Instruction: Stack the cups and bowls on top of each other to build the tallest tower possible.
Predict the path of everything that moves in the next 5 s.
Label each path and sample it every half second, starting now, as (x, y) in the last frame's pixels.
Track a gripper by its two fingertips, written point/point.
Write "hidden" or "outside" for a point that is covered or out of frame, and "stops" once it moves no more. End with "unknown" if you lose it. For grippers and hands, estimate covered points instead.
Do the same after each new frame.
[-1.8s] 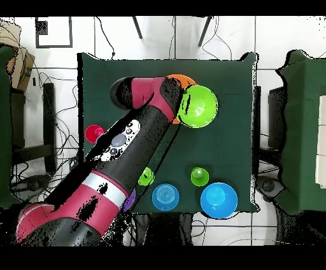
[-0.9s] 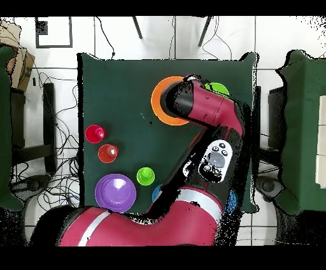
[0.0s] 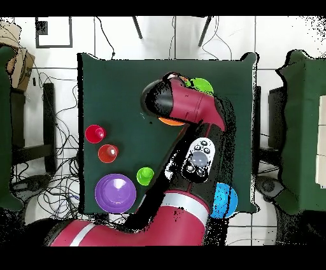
large green bowl: (197, 99) (189, 104) (186, 108) (195, 108) (203, 108) (207, 109) (212, 110) (213, 114) (211, 112) (207, 112) (203, 110)
gripper: (189, 81)/(189, 81) (181, 85)/(181, 85) (180, 90)/(180, 90) (188, 89)/(188, 89) (194, 89)/(194, 89) (197, 89)/(197, 89) (203, 91)/(203, 91) (203, 94)/(203, 94) (201, 92)/(201, 92) (198, 92)/(198, 92) (195, 91)/(195, 91)

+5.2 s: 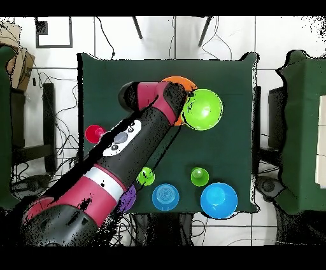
large green bowl: (202, 110) (201, 107) (197, 106) (193, 104) (192, 102) (191, 102) (188, 103) (184, 103) (182, 101) stops
gripper: (194, 91)/(194, 91) (193, 90)/(193, 90) (187, 88)/(187, 88) (184, 85)/(184, 85) (184, 84)/(184, 84) (183, 84)/(183, 84) (180, 85)/(180, 85) (176, 85)/(176, 85) (172, 82)/(179, 87) (173, 82)/(181, 88) (175, 81)/(182, 87)

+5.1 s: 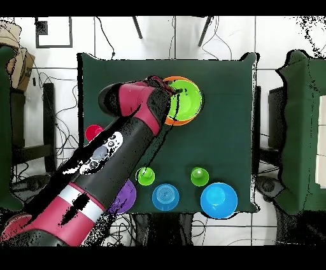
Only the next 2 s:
gripper: (175, 80)/(183, 87) (172, 78)/(181, 86) (167, 86)/(175, 93) (165, 93)/(173, 102) (166, 96)/(174, 104)

